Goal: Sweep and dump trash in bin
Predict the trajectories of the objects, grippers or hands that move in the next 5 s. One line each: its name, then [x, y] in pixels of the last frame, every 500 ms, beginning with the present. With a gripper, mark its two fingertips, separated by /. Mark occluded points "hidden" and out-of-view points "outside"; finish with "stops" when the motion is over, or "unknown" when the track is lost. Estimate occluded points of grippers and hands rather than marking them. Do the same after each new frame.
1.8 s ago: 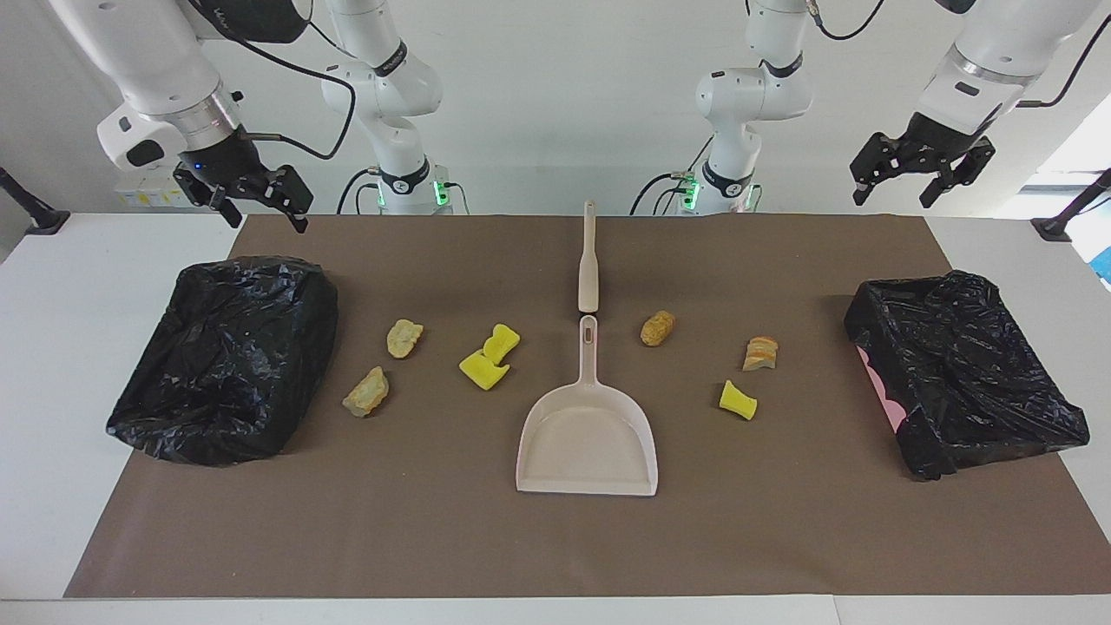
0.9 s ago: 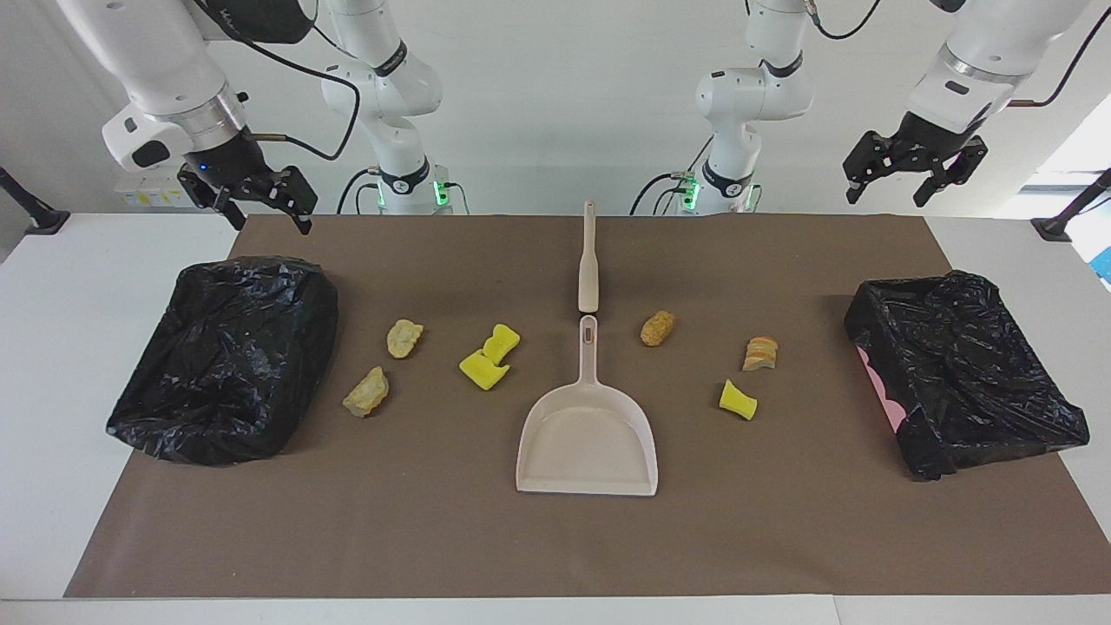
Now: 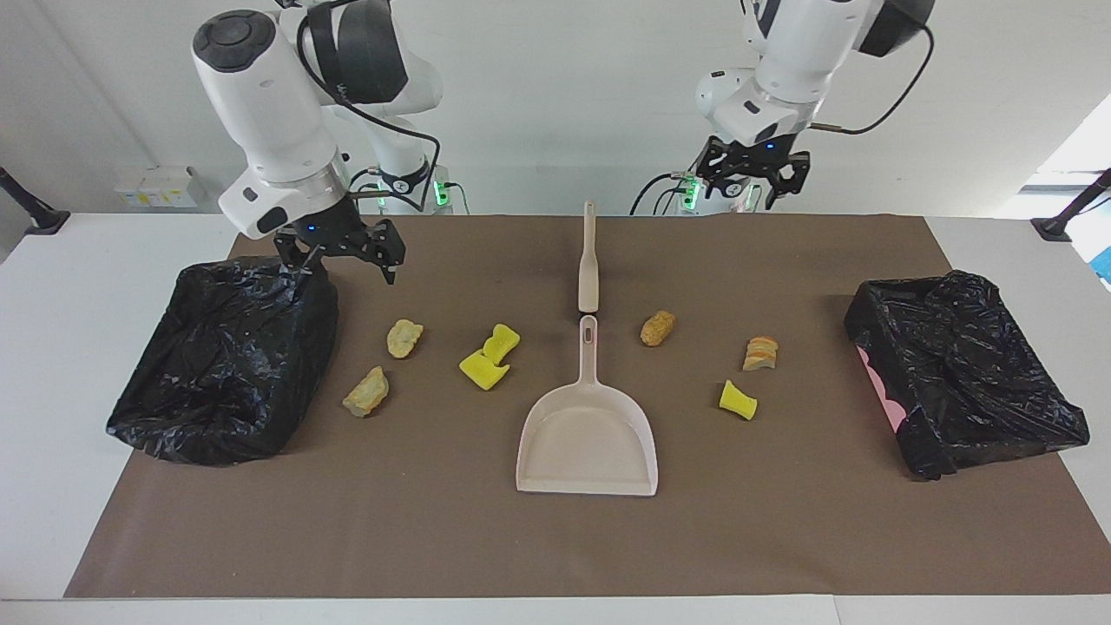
beige dustpan: [587, 429] [587, 429] [587, 429] [587, 429] [587, 429] [580, 433] [559, 438] [546, 433] [563, 393] [554, 351] [551, 338]
beige hand brush: [588, 264] [588, 264] [588, 264] [588, 264] hidden hidden [660, 278] [708, 298] [790, 324] [797, 336] [774, 338]
robot's left gripper: [713, 196]/[769, 205] [631, 205]/[678, 212] [585, 218]/[628, 223] [572, 230]/[612, 233] [582, 234]/[602, 236] [588, 233]/[599, 234] [628, 229]/[640, 229] [708, 259]/[720, 258] [785, 279]/[798, 278] [782, 286]/[795, 286] [755, 290]/[768, 290]
robot's right gripper: [327, 281]/[389, 280] [418, 326]/[475, 326] [498, 348]/[551, 349] [547, 359]/[597, 364] [572, 358]/[609, 362] [577, 364]/[593, 366] [555, 369]/[572, 370] [514, 353]/[531, 349] [504, 345]/[516, 334] [488, 333]/[494, 318] [489, 327]/[492, 313]

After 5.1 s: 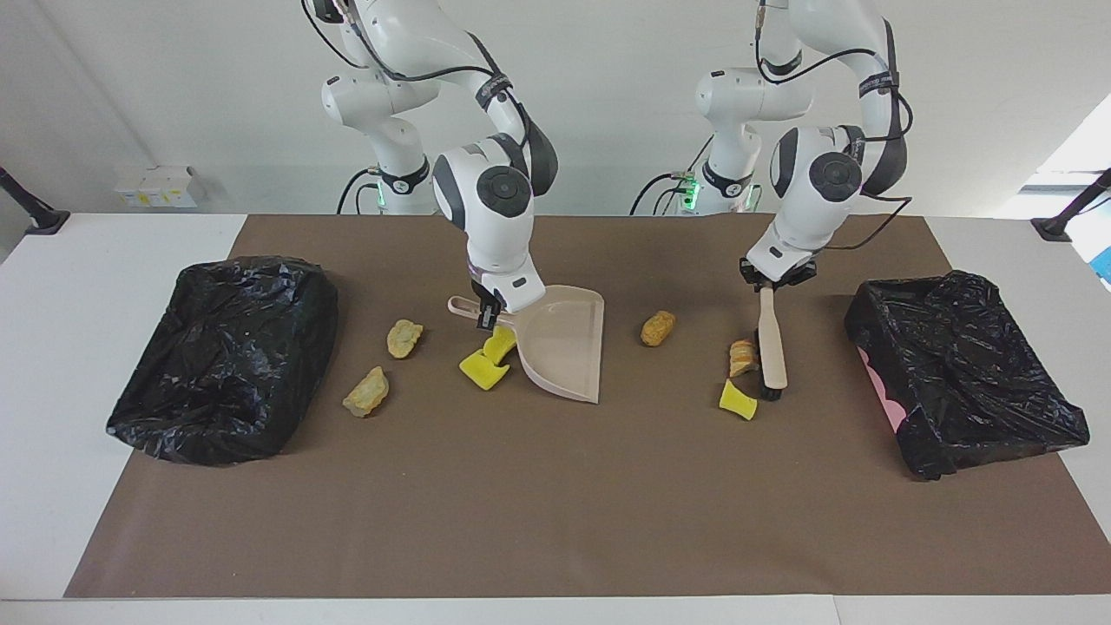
beige hand brush: [769, 339] [718, 336] [667, 321] [626, 310] [668, 338] [767, 382] [735, 375] [661, 346] [619, 324] [615, 322] [644, 311]
brown oval nugget: [658, 328] [656, 327] [628, 310] [600, 299] [585, 299] stops
striped bread piece: [743, 358] [696, 353] [644, 337] [600, 327] [585, 326] stops
yellow sponge piece: [738, 401] [723, 404] [717, 403] [713, 403] [713, 403] [713, 403] [707, 401] [631, 370] [553, 332] stops
robot's left gripper: [745, 290]/[758, 291] [686, 284]/[698, 286] [637, 267]/[648, 269] [605, 259]/[617, 262] [654, 287]/[666, 288] [759, 329]/[772, 330] [741, 323]/[753, 326] [670, 297]/[682, 300] [622, 276]/[634, 278] [619, 276]/[632, 278] [635, 264]/[647, 264]

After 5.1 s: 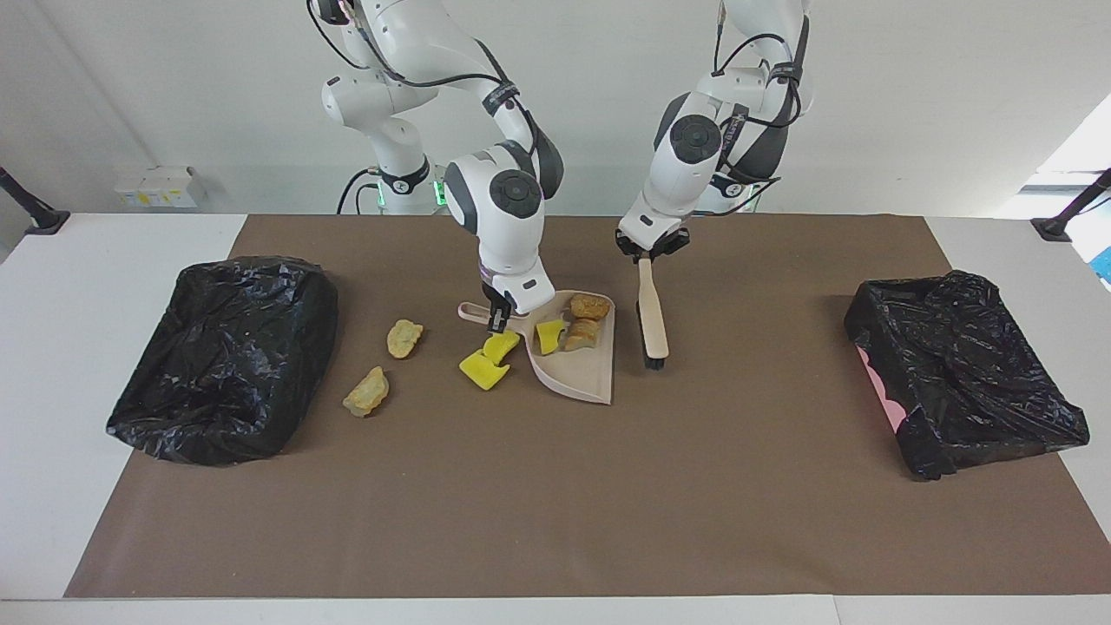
beige dustpan: [559, 339] [521, 342] [433, 340] [347, 328] [254, 306] [197, 305] [162, 310] [140, 296] [134, 282] [112, 261] [117, 256]
beige hand brush: [651, 309] [632, 283] [602, 264] [597, 258] stops
brown oval nugget: [588, 307] [553, 305] [469, 300] [385, 288] [295, 269] [240, 271] [222, 279] [245, 292] stops
striped bread piece: [581, 333] [544, 333] [459, 331] [376, 321] [285, 300] [231, 301] [206, 309] [220, 316] [233, 323] stops
yellow sponge piece: [549, 335] [511, 335] [424, 335] [338, 325] [244, 304] [186, 302] [167, 305] [173, 294] [183, 287] [169, 281] [188, 319]
robot's left gripper: [636, 262]/[648, 261] [619, 244]/[630, 242] [583, 225]/[594, 224] [582, 223]/[595, 222] [573, 233]/[614, 232] [629, 289]/[678, 291] [757, 281]/[816, 287] [827, 220]/[892, 226] [827, 209]/[891, 216] [845, 202]/[910, 208] [846, 202]/[910, 208]
robot's right gripper: [498, 332]/[502, 319] [459, 332]/[463, 318] [360, 338]/[365, 322] [273, 330]/[278, 314] [168, 302]/[174, 286] [94, 298]/[101, 282] [64, 289]/[73, 274] [35, 254]/[46, 239] [39, 242]/[49, 226] [34, 216]/[44, 200] outside/[12, 179]

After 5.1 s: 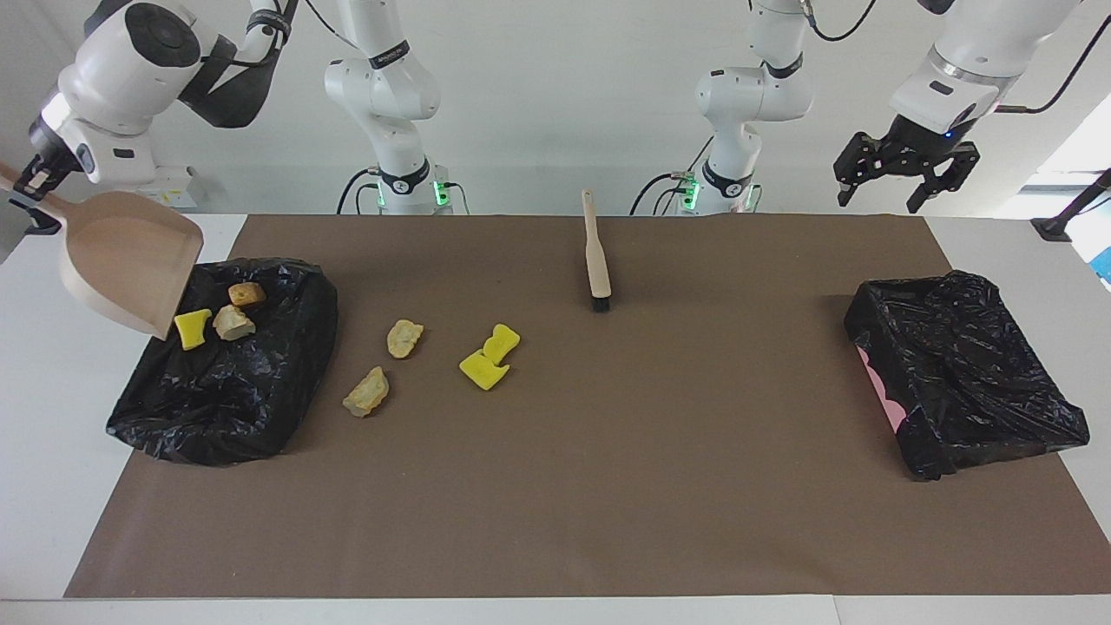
beige dustpan: [118, 255] [193, 274] [349, 312] [441, 347] [496, 374] [540, 389] [578, 405] [590, 411] stops
robot's left gripper: [847, 202]/[911, 208] [848, 202]/[912, 207] [848, 202]/[913, 207] [849, 202]/[913, 207] [849, 202]/[913, 207] [849, 202]/[913, 207] [848, 201]/[912, 206] [848, 200]/[912, 205] [828, 212]/[893, 219] [708, 260]/[767, 268] [614, 297]/[666, 302]
robot's right gripper: [17, 202]/[29, 188] [139, 247]/[148, 234] [262, 289]/[271, 274] [366, 315]/[376, 302] [443, 326]/[457, 317] [502, 323]/[518, 318] [566, 340]/[582, 340] [572, 344]/[609, 342] [558, 285]/[606, 280] [560, 235]/[603, 230] [568, 233]/[607, 229]

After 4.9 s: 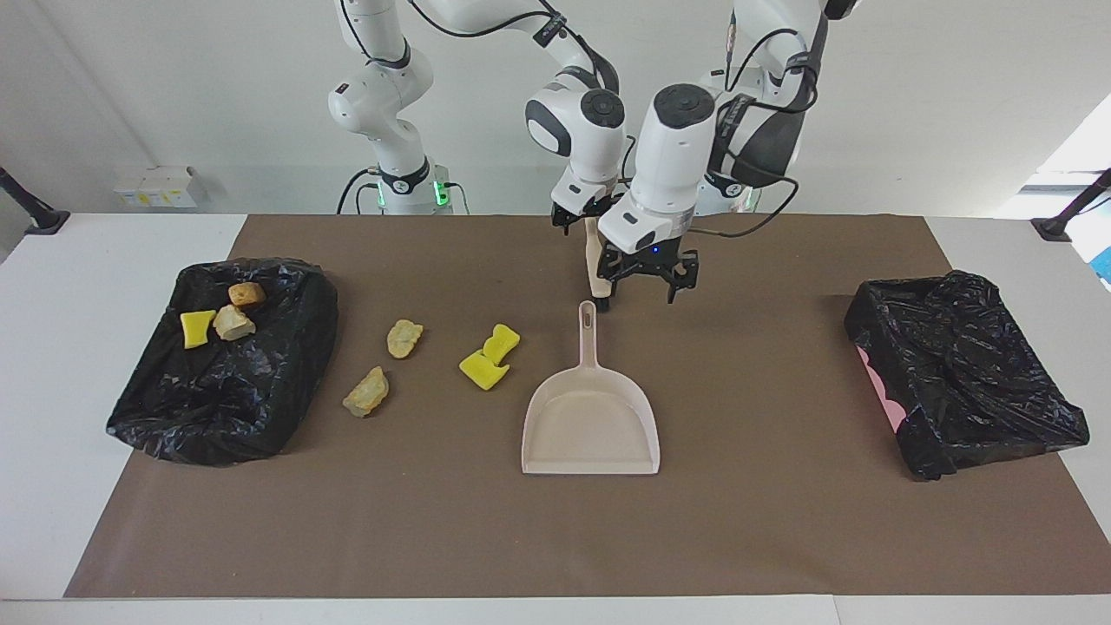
beige dustpan: [590, 411] [590, 411] [590, 411] [590, 411] [595, 419] [615, 409] [623, 372] [608, 354] [594, 341] stops
beige hand brush: [595, 255] [595, 255] hidden hidden [536, 260] [471, 278] [364, 321] [341, 355] [410, 361] [486, 347] [544, 327]
yellow sponge piece: [502, 342] [502, 342] [502, 342] [502, 342] [502, 342] [502, 342] [502, 342] [502, 342] [502, 342] [532, 333] [591, 322]
yellow sponge piece: [483, 370] [483, 370] [483, 370] [483, 370] [483, 370] [483, 370] [483, 370] [483, 370] [484, 370] [529, 364] [588, 361]
large pale bread chunk: [366, 392] [366, 392] [366, 392] [366, 392] [366, 392] [366, 392] [366, 392] [377, 390] [431, 376] [503, 356] [570, 337]
robot's left gripper: [621, 291]/[674, 297] [578, 329]/[626, 332] [566, 330]/[613, 333] [577, 336]/[602, 337] [588, 339]/[604, 341] [647, 328]/[663, 334] [690, 313]/[701, 326] [676, 315]/[683, 328] [663, 309]/[668, 322] stops
robot's right gripper: [568, 232]/[608, 229] [576, 230]/[603, 228] [583, 228]/[594, 227] [576, 224]/[587, 224] [551, 216]/[562, 217] [472, 230]/[484, 232] [362, 274]/[375, 276] [338, 322]/[352, 323] [393, 325]/[406, 324] [468, 306]/[480, 303] [531, 285]/[542, 281]

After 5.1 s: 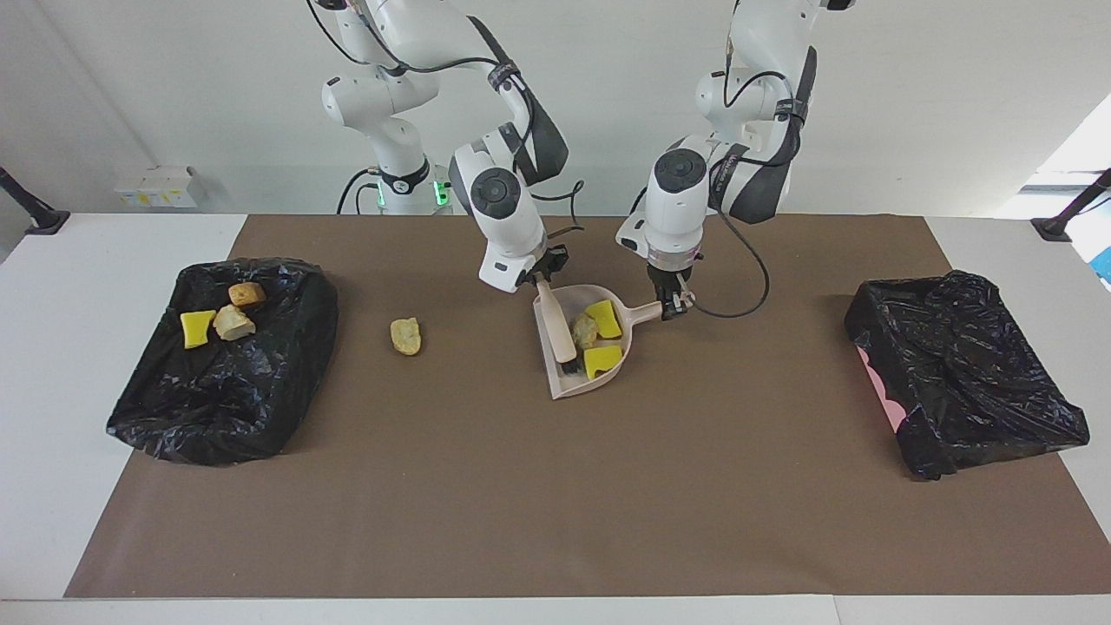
beige dustpan: [590, 335] [590, 335] [590, 335] [590, 335] [590, 335] [590, 335] [590, 335] [591, 334] [597, 334] [617, 336] [632, 335]
beige hand brush: [555, 323] [533, 324] [433, 326] [373, 307] [398, 306] [449, 318] [498, 318] [533, 317] [509, 323] stops
yellow sponge piece: [604, 319] [604, 319] [604, 319] [604, 319] [604, 319] [604, 319] [604, 315] [605, 310] [613, 312] [632, 317] [647, 316]
yellow sponge piece: [601, 361] [601, 361] [601, 361] [601, 361] [601, 361] [601, 361] [603, 360] [605, 358] [609, 359] [627, 363] [642, 361]
small pale bread chunk: [406, 335] [406, 335] [406, 335] [406, 335] [422, 337] [470, 344] [520, 344] [565, 338] [565, 338] [582, 340] [597, 339]
large pale bread chunk: [583, 333] [582, 334] [578, 335] [578, 335] [578, 335] [578, 335] [582, 334] [588, 331] [593, 331] [611, 335] [627, 333]
robot's left gripper: [662, 307]/[667, 319] [662, 307]/[667, 320] [662, 307]/[667, 320] [662, 307]/[667, 319] [662, 306]/[667, 319] [662, 306]/[667, 319] [663, 305]/[668, 318] [663, 305]/[668, 318] [667, 308]/[671, 321] [694, 315]/[698, 329] [764, 307]/[769, 321]
robot's right gripper: [536, 283]/[547, 279] [486, 282]/[498, 279] [406, 280]/[419, 280] [376, 254]/[388, 255] [394, 264]/[406, 264] [457, 277]/[469, 277] [518, 272]/[529, 270] [536, 272]/[547, 270] [496, 281]/[507, 280] [499, 279]/[511, 278] [512, 272]/[524, 270]

